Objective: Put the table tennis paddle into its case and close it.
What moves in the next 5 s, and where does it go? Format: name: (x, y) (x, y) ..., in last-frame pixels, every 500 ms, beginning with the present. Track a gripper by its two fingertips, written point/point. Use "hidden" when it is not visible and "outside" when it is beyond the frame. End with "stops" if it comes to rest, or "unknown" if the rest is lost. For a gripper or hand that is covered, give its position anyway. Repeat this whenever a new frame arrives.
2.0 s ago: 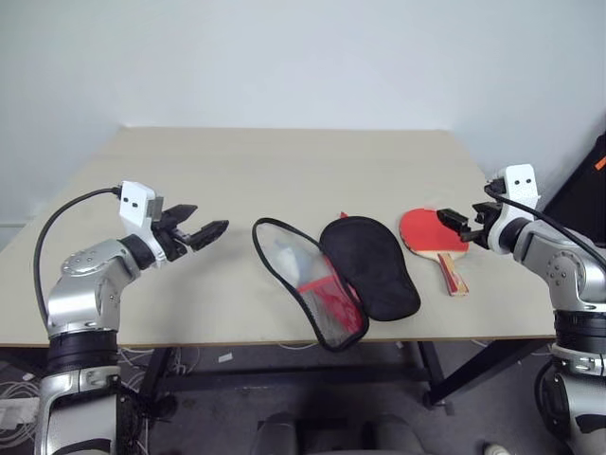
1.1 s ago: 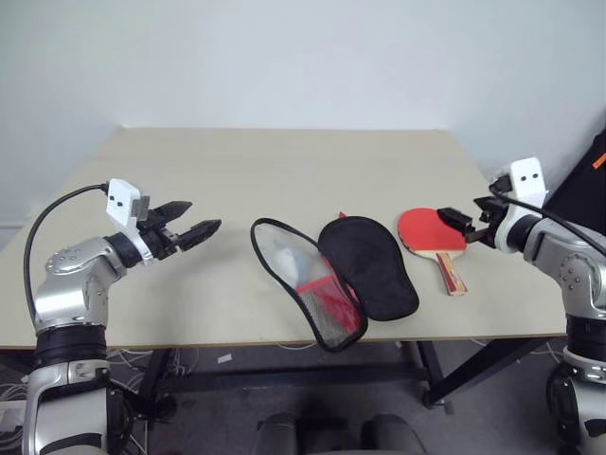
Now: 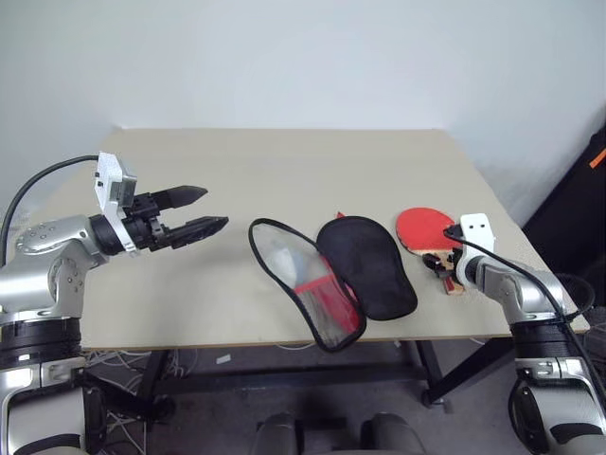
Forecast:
red table tennis paddle: (433, 243) (429, 242) (435, 230) (353, 228) (356, 241) (359, 254) stops
left gripper: (208, 191)/(229, 219) (207, 191)/(230, 218) (205, 186)/(229, 213) (207, 191)/(227, 219) (207, 192)/(226, 221) (207, 193)/(225, 223) (209, 197)/(227, 227) (206, 207)/(225, 236) (206, 212)/(222, 237) (208, 237)/(211, 240) (262, 260)/(264, 264)
right gripper: (422, 257)/(452, 251) (428, 263)/(445, 258) (436, 251)/(451, 247) (366, 258)/(381, 251) (371, 273)/(384, 264) (375, 287)/(388, 278) (383, 249)/(407, 230) (406, 240)/(429, 207) (429, 246)/(444, 210) (433, 245)/(451, 209) (437, 251)/(454, 213)

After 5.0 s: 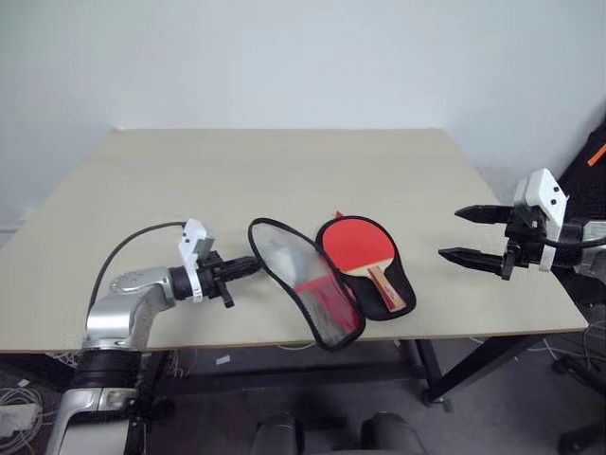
red table tennis paddle: (360, 254) (360, 254) (360, 254) (360, 254) (360, 254) (360, 254) (360, 254) (360, 254) (370, 255) (371, 256) (369, 268)
red and black paddle case: (335, 278) (357, 260) (364, 262) (368, 267) (368, 267) (368, 267) (370, 267) (370, 267) (374, 267) (375, 268) (372, 282)
blue and white plush zipper charm: (289, 264) (289, 267) (290, 265) (290, 264) (290, 263) (291, 263) (294, 263) stops
left gripper: (262, 260)/(264, 264) (323, 213)/(325, 216) (341, 226)/(343, 229) (342, 259)/(344, 263) (365, 282)/(366, 285) (370, 305)/(372, 309) (372, 300)/(373, 303) (379, 291)/(380, 294) (383, 287)/(384, 290) (375, 297)/(376, 300) (366, 312)/(367, 315)
right gripper: (437, 251)/(454, 213) (457, 267)/(463, 223) (455, 263)/(461, 218) (453, 263)/(458, 217) (446, 270)/(451, 225) (440, 273)/(446, 227) (436, 277)/(442, 231) (433, 275)/(441, 230) (429, 276)/(437, 230) (420, 275)/(428, 227) (415, 274)/(422, 226)

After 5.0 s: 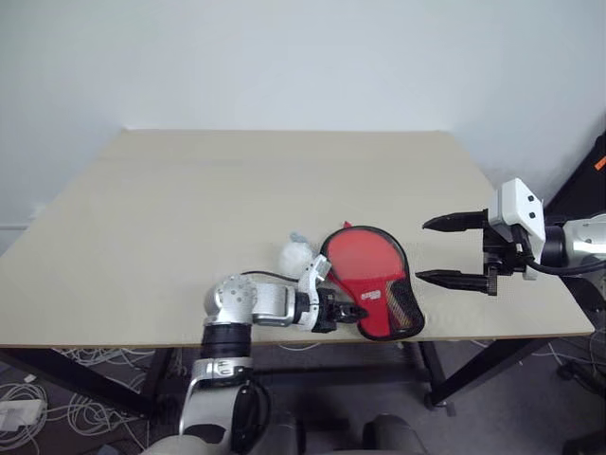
red table tennis paddle: (369, 268) (364, 289) (361, 295) (359, 300) (358, 303) stops
red and black paddle case: (372, 282) (365, 305) (361, 312) (358, 318) (357, 321) stops
blue and white plush zipper charm: (297, 260) (287, 266) (286, 267) (285, 268) (285, 268) (285, 268) (285, 268) (285, 268) (290, 268) stops
left gripper: (366, 312)/(367, 315) (353, 338)/(353, 341) (350, 346)/(350, 349) (346, 353)/(346, 356) (329, 329)/(332, 335) (292, 264)/(300, 275) (254, 199)/(269, 214) (253, 227)/(269, 240) (280, 252)/(291, 259) (293, 258)/(307, 266) (290, 264)/(298, 268)
right gripper: (415, 274)/(422, 226) (413, 274)/(419, 226) (410, 275)/(416, 226) (407, 276)/(413, 227) (400, 272)/(406, 227) (384, 259)/(391, 227) (369, 246)/(376, 227) (351, 242)/(353, 238) (344, 247)/(346, 244) (345, 258)/(347, 254) (345, 257)/(347, 254)

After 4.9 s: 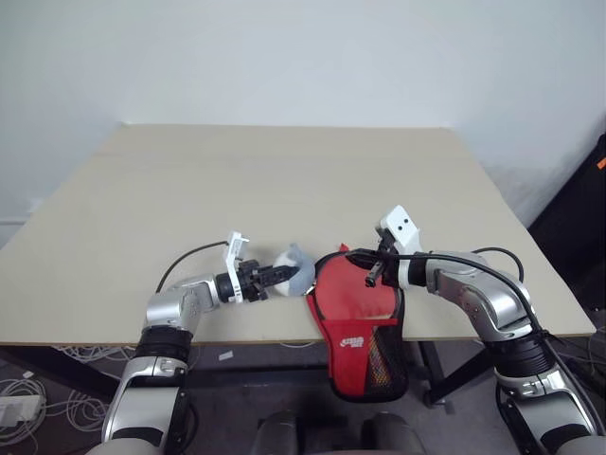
blue and white plush zipper charm: (294, 273) (289, 263) (271, 269) (260, 276) (253, 279) (256, 277) (259, 254) (283, 236) (309, 220) (376, 225) (373, 250)
left gripper: (291, 266)/(299, 270) (287, 257)/(294, 259) (270, 263)/(278, 265) (258, 270)/(266, 272) (250, 272)/(259, 274) (254, 271)/(262, 273) (257, 247)/(265, 249) (281, 228)/(290, 231) (309, 216)/(317, 217) (379, 221)/(386, 225) (373, 247)/(382, 254)
right gripper: (345, 257)/(347, 254) (345, 258)/(347, 254) (334, 265)/(336, 262) (326, 269)/(328, 266) (328, 272)/(329, 269) (324, 279)/(326, 276) (323, 280)/(325, 277) (323, 280)/(325, 277) (321, 279)/(323, 276) (320, 279)/(322, 276) (296, 295)/(298, 291)

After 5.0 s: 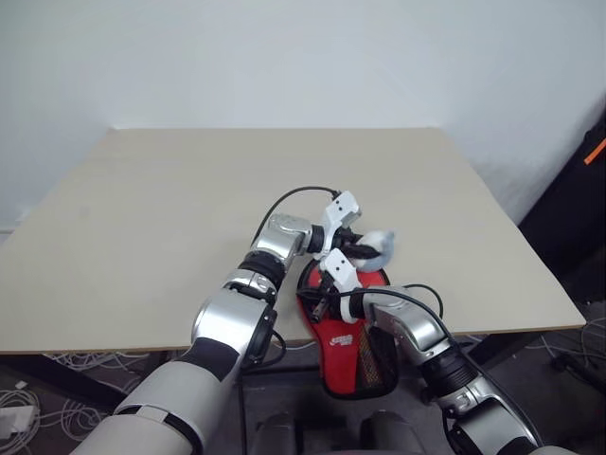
red table tennis paddle: (349, 304) (350, 304) (351, 303) (352, 302) (352, 302) (351, 302) (353, 302) (361, 300) stops
red and black paddle case: (349, 323) (350, 322) (351, 321) (352, 320) (352, 320) (351, 320) (353, 320) (361, 317) stops
blue and white plush zipper charm: (373, 250) (355, 241) (352, 236) (350, 233) (349, 233) (348, 231) (359, 227) (387, 229) (394, 232) (392, 233) (397, 235)
left gripper: (373, 247)/(382, 254) (341, 224)/(352, 245) (321, 207)/(333, 224) (332, 244)/(338, 253) (345, 289)/(348, 293) (346, 300)/(348, 304) (346, 301)/(348, 305) (348, 301)/(350, 304) (363, 288)/(365, 291) (369, 282)/(371, 285) (369, 282)/(371, 286)
right gripper: (296, 295)/(298, 291) (308, 288)/(313, 281) (340, 283)/(357, 260) (353, 231)/(375, 205) (342, 219)/(363, 199) (339, 230)/(353, 217) (350, 224)/(360, 215) (379, 227)/(388, 218) (386, 230)/(395, 221) (383, 232)/(393, 222) (390, 235)/(399, 225)

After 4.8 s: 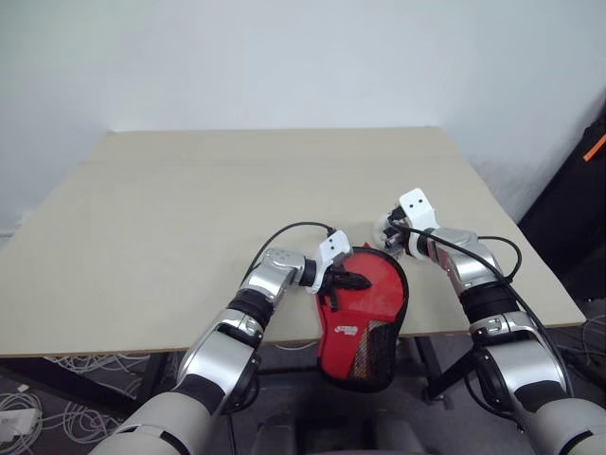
blue and white plush zipper charm: (391, 233) (407, 239) (415, 242) (409, 239) (403, 239) (398, 240) (410, 249) (430, 260) (439, 270) stops
right gripper: (383, 232)/(392, 223) (400, 238)/(409, 229) (409, 233)/(422, 218) (401, 200)/(425, 173) (387, 210)/(401, 185) (373, 220)/(378, 198) (404, 234)/(410, 215) (435, 253)/(445, 232) (433, 248)/(449, 218) (423, 263)/(438, 235) (424, 278)/(437, 253)

